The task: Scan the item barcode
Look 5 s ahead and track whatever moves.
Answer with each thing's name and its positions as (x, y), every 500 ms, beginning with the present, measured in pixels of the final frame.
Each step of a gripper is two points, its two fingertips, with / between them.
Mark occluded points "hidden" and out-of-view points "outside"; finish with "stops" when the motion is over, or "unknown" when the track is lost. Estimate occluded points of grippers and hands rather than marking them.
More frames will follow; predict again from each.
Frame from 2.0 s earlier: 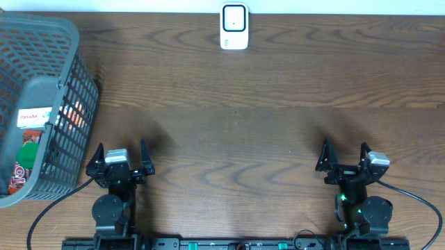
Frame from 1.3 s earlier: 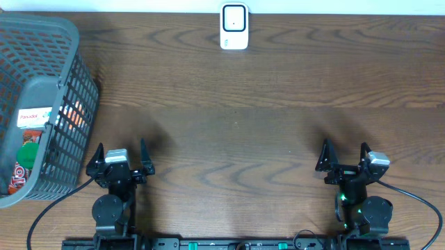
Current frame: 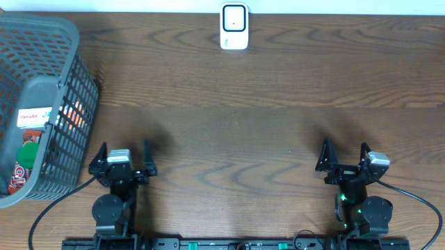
robot's left gripper: (108, 143)/(146, 142) (127, 131)/(165, 142) (115, 90)/(156, 97) outside/(4, 42) outside outside/(20, 130) (16, 169)/(40, 141) (32, 167)/(53, 143) (38, 168)/(54, 149) (38, 167)/(53, 149) (10, 154)/(25, 132)

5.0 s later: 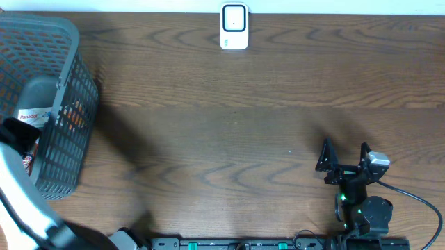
white jar with green lid: hidden (13, 85) (56, 90) (128, 100) (200, 110) stops
robot's left gripper: (10, 154)/(25, 132) outside/(4, 93) (90, 79)/(105, 63) (182, 97)/(202, 89) (191, 115)/(213, 108) (173, 93)/(207, 84) outside (21, 119)/(33, 86) (41, 123)/(50, 93) (45, 127)/(52, 101) (44, 124)/(49, 108)

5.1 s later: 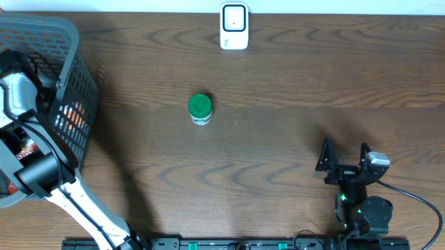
white Panadol box: hidden hidden (15, 100) (54, 83) (117, 77) (213, 86) (253, 102) (254, 121) (255, 119) (253, 115) (253, 115)
robot's left gripper: (44, 124)/(49, 109) (39, 121)/(45, 106) (3, 106)/(8, 86) (10, 89)/(14, 66) (125, 66)/(135, 50) (227, 85)/(242, 75) (251, 119)/(269, 114) (247, 123)/(264, 120) (239, 115)/(266, 112) (216, 80)/(253, 76) outside/(5, 83)

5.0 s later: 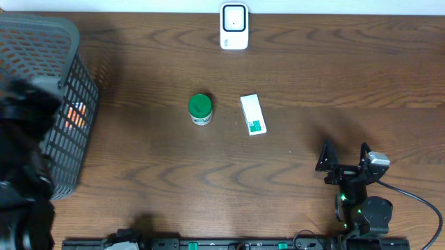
red Top chocolate bar: hidden (24, 162) (24, 162) (24, 162) hidden hidden (11, 142) (8, 100) (62, 57) (190, 59) (250, 94)
robot's left gripper: outside/(16, 81) outside/(11, 94) outside/(23, 117) outside/(37, 141) (24, 161)/(49, 153) (30, 160)/(42, 155) (16, 148)/(29, 142) outside (47, 46)/(64, 48) (203, 51)/(213, 55) (253, 98)/(263, 101)

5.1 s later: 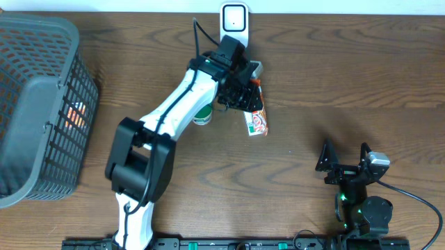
red Top chocolate bar: (257, 106) (255, 113) (254, 121) stops
robot's left gripper: (252, 105)/(262, 107) (266, 111)/(281, 117) (199, 59)/(234, 70) outside/(21, 52) (25, 114)/(34, 77) (57, 122)/(63, 90) (68, 125)/(71, 94) (68, 127)/(72, 97) (75, 131)/(80, 103) (75, 129)/(79, 106) (76, 130)/(80, 108)

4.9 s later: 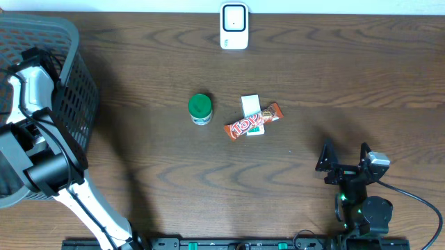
small orange packet: (74, 115) (71, 119) (56, 111) (30, 92) (48, 83) (121, 76) hidden hidden hidden hidden (220, 142)
robot's left gripper: (76, 130)/(80, 107) (73, 133)/(76, 112) (61, 126)/(62, 103) (20, 102)/(17, 71) (31, 95)/(30, 62) (113, 81)/(123, 53) (165, 88)/(185, 66) (214, 110)/(239, 101) (200, 134)/(220, 127) (203, 145)/(221, 135) (209, 146)/(234, 137)

